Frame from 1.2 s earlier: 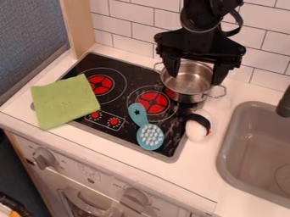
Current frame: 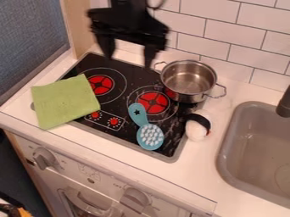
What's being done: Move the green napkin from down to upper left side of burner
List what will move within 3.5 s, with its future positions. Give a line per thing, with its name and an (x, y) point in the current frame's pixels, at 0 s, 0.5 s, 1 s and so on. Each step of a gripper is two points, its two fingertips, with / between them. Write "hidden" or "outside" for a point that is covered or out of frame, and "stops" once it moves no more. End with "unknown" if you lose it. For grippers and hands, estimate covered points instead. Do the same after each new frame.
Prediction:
green napkin: (63, 100) (63, 100) (63, 100) (63, 100) (65, 95) (88, 81) (105, 68) (109, 63)
black robot gripper: (108, 58)/(148, 68) (63, 65)/(101, 67) (52, 84)/(86, 87) (41, 103)/(71, 108) (42, 103)/(70, 108) (68, 86)/(93, 92) (85, 71)/(108, 77) (89, 66)/(112, 72)

